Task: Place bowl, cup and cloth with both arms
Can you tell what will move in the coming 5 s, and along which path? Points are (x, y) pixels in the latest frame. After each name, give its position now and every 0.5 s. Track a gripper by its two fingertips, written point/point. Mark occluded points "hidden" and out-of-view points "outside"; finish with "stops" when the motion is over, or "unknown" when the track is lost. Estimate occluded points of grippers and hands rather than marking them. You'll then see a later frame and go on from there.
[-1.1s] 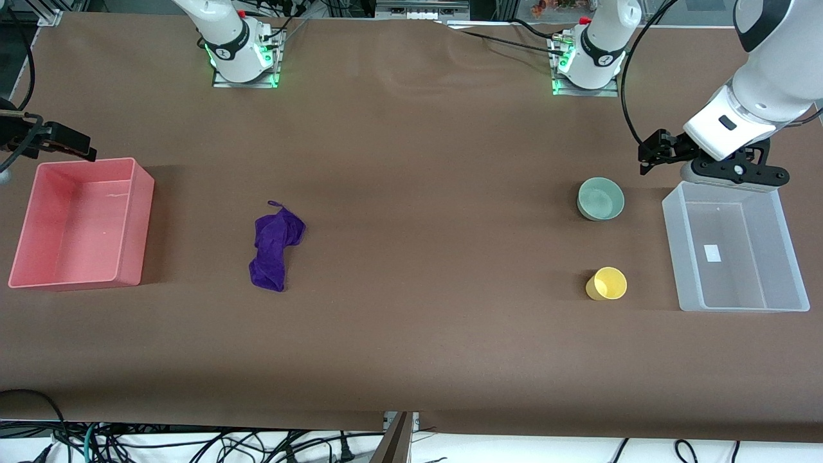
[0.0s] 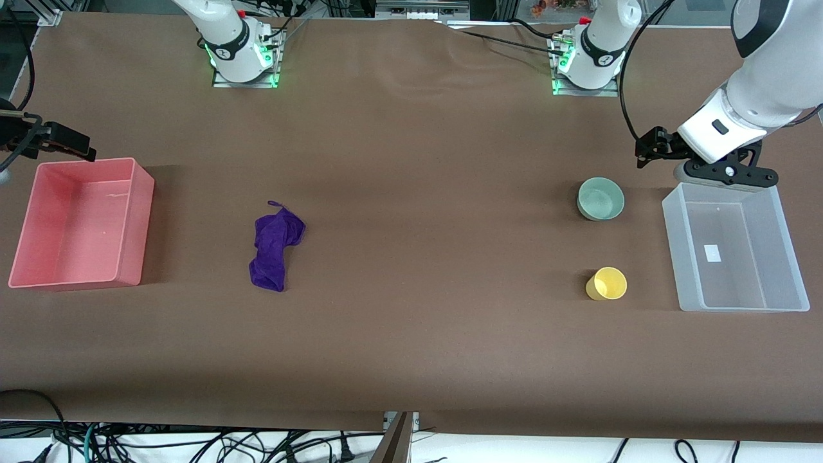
green bowl: (601, 198) (601, 198) (601, 198) (600, 198) (599, 198) (602, 196) (653, 190) (713, 195) (727, 207) (718, 215) (714, 219)
purple cloth: (275, 247) (275, 247) (275, 247) (275, 247) (275, 247) (275, 247) (275, 247) (275, 247) (234, 235) (162, 214) (100, 196)
robot's left gripper: (640, 163)/(689, 170) (629, 159)/(673, 170) (617, 184)/(653, 204) (611, 203)/(637, 226) (601, 202)/(619, 219) (607, 212)/(608, 213) (655, 207)/(656, 208) (747, 216)/(748, 217) (733, 233)/(734, 234) (730, 234)/(741, 247) (730, 228)/(763, 255)
robot's right gripper: (38, 154)/(92, 156) (39, 154)/(92, 157) (68, 178)/(116, 178) (157, 224)/(200, 226) (204, 246)/(241, 251) (235, 238)/(268, 244) (247, 235)/(279, 241) (265, 240)/(283, 243) (259, 241)/(261, 241) (145, 207)/(147, 206) (67, 182)/(70, 182)

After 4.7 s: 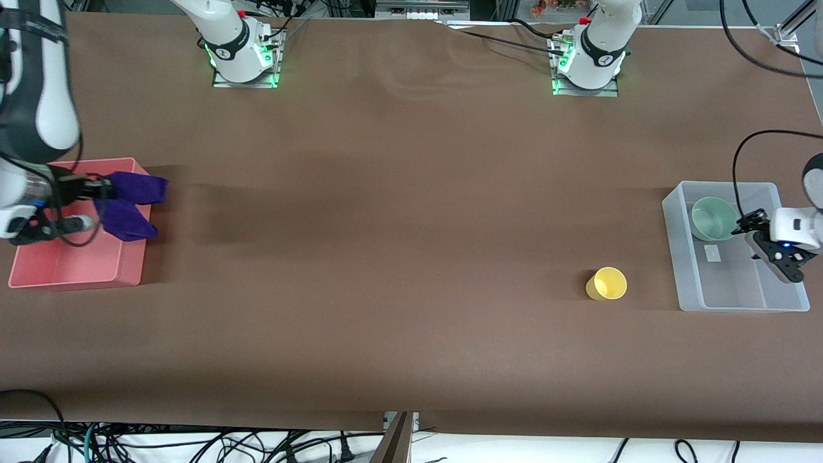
yellow cup: (607, 284) (607, 284) (607, 284) (606, 284) (649, 259) (692, 233) (730, 207) (720, 211) stops
purple cloth: (131, 205) (77, 190) (95, 206) (105, 211) stops
robot's left gripper: (737, 232)/(757, 254) (693, 238)/(729, 258) (617, 279)/(652, 288) (614, 286)/(632, 289) (624, 283)/(625, 283) (708, 239)/(709, 240) (748, 215)/(749, 215) (737, 216)/(738, 217) (736, 222)/(737, 223) (736, 210)/(758, 222) (708, 180)/(750, 197)
robot's right gripper: (107, 194)/(109, 193) (56, 181)/(58, 180) (78, 198)/(80, 198) (103, 206)/(105, 206) (115, 213)/(124, 210) (71, 212)/(103, 201) (76, 214)/(114, 204) (100, 198)/(145, 194) (48, 174)/(103, 170) (44, 170)/(98, 170) (46, 160)/(101, 162)

